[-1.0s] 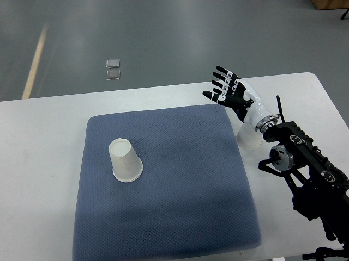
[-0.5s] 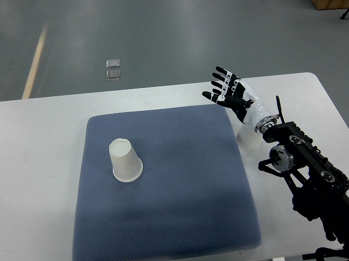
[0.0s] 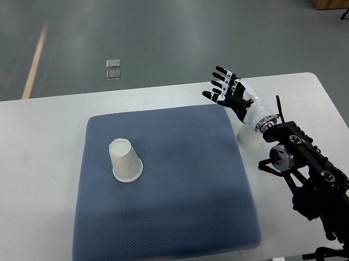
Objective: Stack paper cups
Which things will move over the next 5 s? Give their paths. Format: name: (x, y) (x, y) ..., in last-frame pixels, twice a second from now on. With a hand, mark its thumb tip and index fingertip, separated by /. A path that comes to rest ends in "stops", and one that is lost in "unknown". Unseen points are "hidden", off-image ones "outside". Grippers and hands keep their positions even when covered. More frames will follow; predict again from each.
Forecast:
white paper cup: (251, 132) (251, 132) (251, 132) (251, 132) (251, 132) (251, 132) (251, 131) (251, 131) (250, 128) (247, 119) (205, 90)
five-fingered robot hand: (203, 93)/(216, 67) (199, 95)/(209, 67) (215, 79)/(223, 47) (229, 91)/(226, 53) (239, 119)/(222, 81) (247, 137)/(225, 104) (256, 137)/(235, 107) (259, 135)/(241, 111) (257, 131)/(241, 110) (252, 118)/(241, 102) (212, 89)/(198, 71)

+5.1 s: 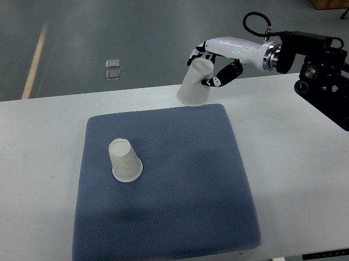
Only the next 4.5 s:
white paper cup: (195, 83) (125, 115) (112, 133) (115, 135) (119, 138) (122, 141) (126, 146) (125, 157) stops
five-fingered robot hand: (202, 82)/(188, 64) (130, 113)/(111, 95) (115, 130)/(93, 114) (118, 133)/(96, 118) (121, 136)/(99, 122) (124, 140)/(103, 127) (128, 145)/(108, 131) (135, 154)/(100, 125) (157, 111)/(139, 72) (195, 77)/(203, 47)

